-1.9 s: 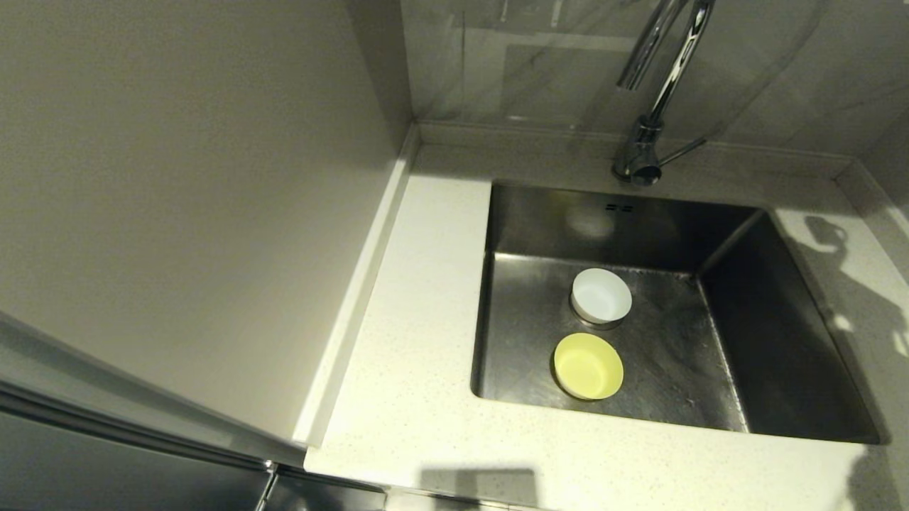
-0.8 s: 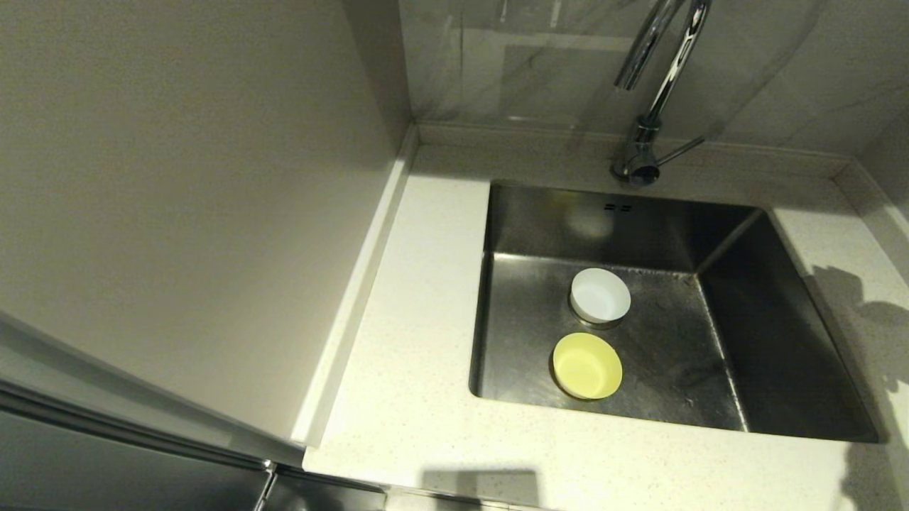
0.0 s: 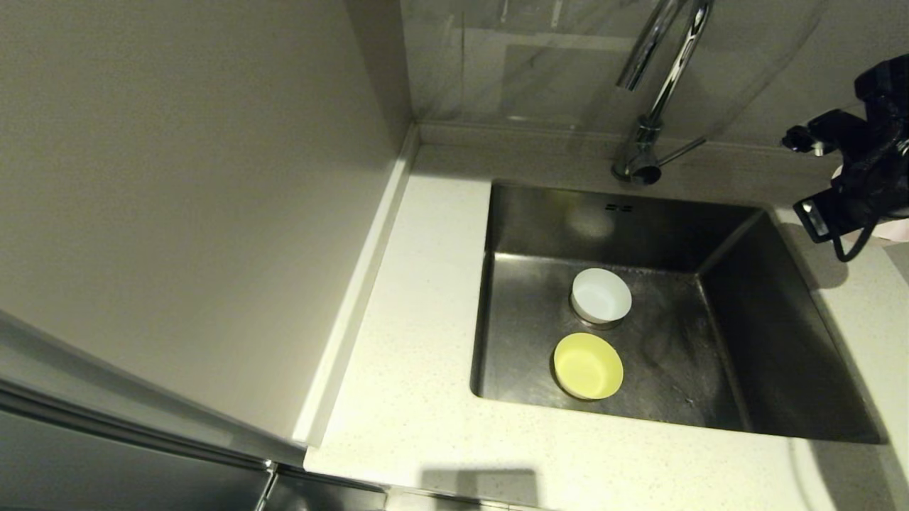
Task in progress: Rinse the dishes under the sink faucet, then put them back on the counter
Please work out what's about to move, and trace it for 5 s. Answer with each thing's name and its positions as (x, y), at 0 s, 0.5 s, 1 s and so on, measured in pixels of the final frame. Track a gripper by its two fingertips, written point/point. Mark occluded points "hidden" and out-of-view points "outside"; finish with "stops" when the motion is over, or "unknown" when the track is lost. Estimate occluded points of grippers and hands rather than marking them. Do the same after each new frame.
pink bowl: (882, 197) (872, 205) (862, 213) (866, 233) (858, 230) stops
robot's right gripper: (827, 221)/(829, 220) (825, 214)/(828, 214) (809, 227)/(836, 219) (797, 218)/(856, 201) (743, 192)/(815, 168) (675, 264)/(744, 262) (622, 310)/(683, 322) (596, 305)/(648, 319) (599, 301)/(646, 315) (606, 313)/(645, 324) (620, 317)/(621, 317)

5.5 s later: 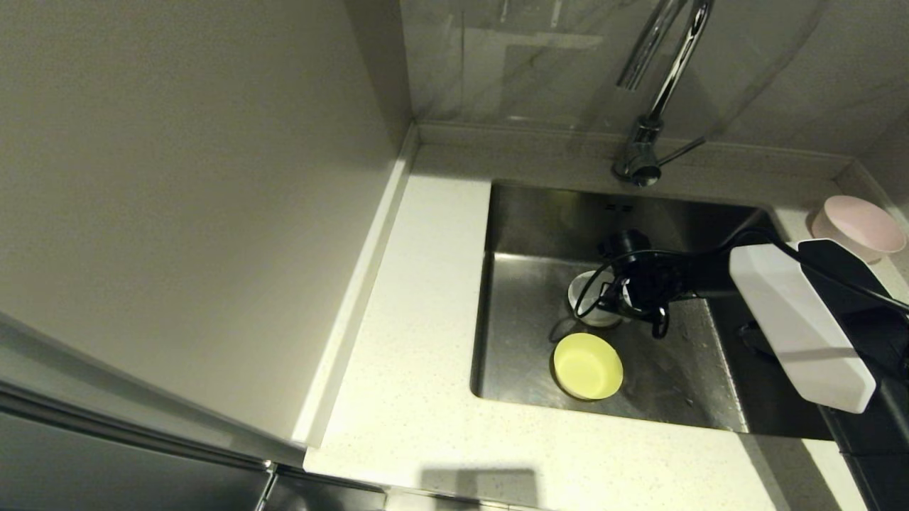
white bowl: (598, 298) (646, 296) (724, 290) (833, 264) (862, 238) (891, 212) (894, 187) (884, 162) (873, 138) (881, 166) (896, 214)
robot's right gripper: (626, 311)/(628, 311) (680, 303)/(682, 303) (764, 302)/(767, 303) (896, 269)/(899, 269) outside outside outside outside outside outside outside

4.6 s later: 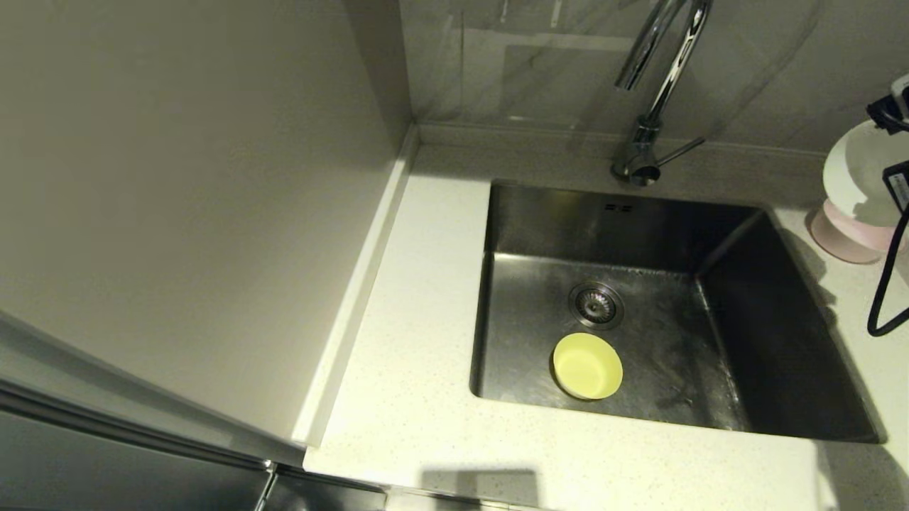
white bowl: (883, 173) (899, 224) (907, 297) (899, 300) (890, 278) (892, 281) (903, 313) stops
robot's right gripper: outside outside outside outside outside outside outside outside (836, 241)/outside (733, 264)/(814, 254) (667, 318)/(720, 294)

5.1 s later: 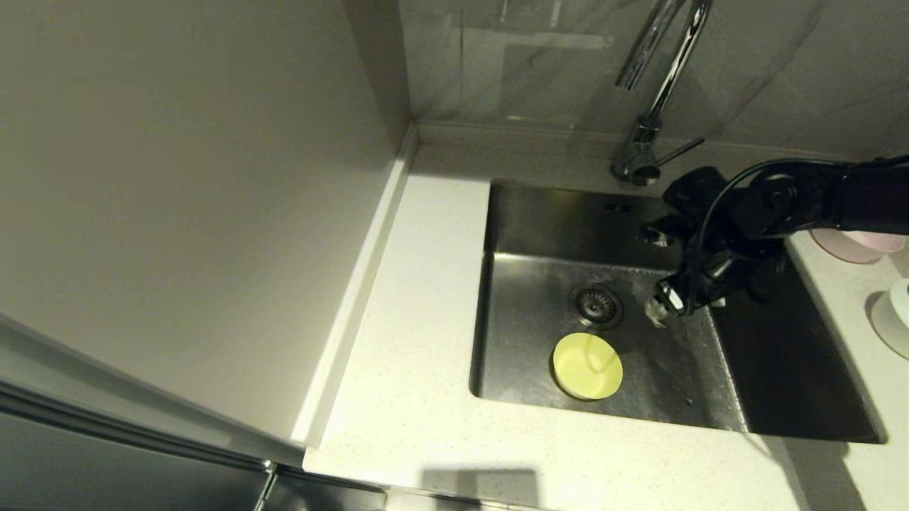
yellow bowl: (587, 366) (587, 366) (587, 366) (587, 366) (587, 366) (588, 365) (593, 359) (608, 342) (674, 283) (772, 162) (864, 46)
robot's right gripper: (658, 318)/(709, 295) (610, 335)/(655, 314) (592, 351)/(633, 330) (584, 357)/(624, 336) (579, 357)/(620, 336) (586, 353)/(619, 337) (604, 346)/(606, 345) (635, 333)/(636, 333) (712, 287)/(714, 287) (810, 158)/(813, 158) outside

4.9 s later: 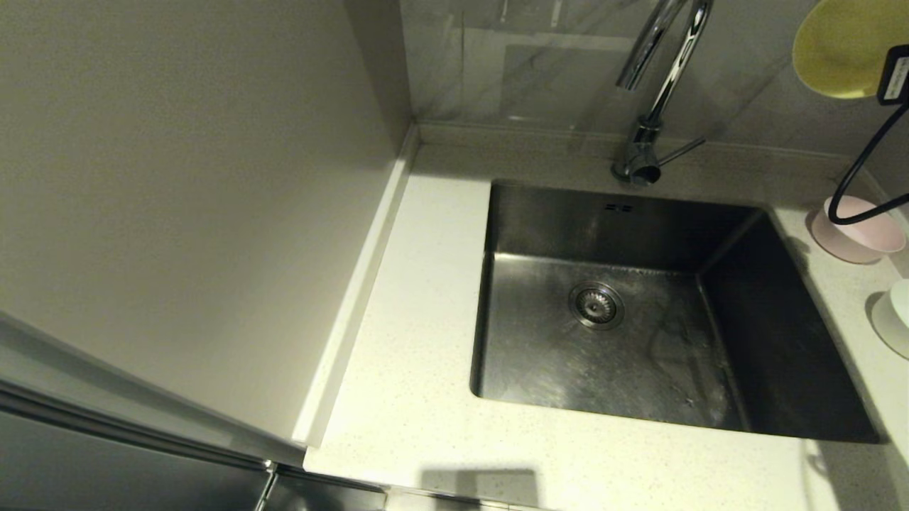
yellow bowl: (856, 43) (883, 56) hidden hidden hidden (908, 440) hidden hidden hidden hidden hidden

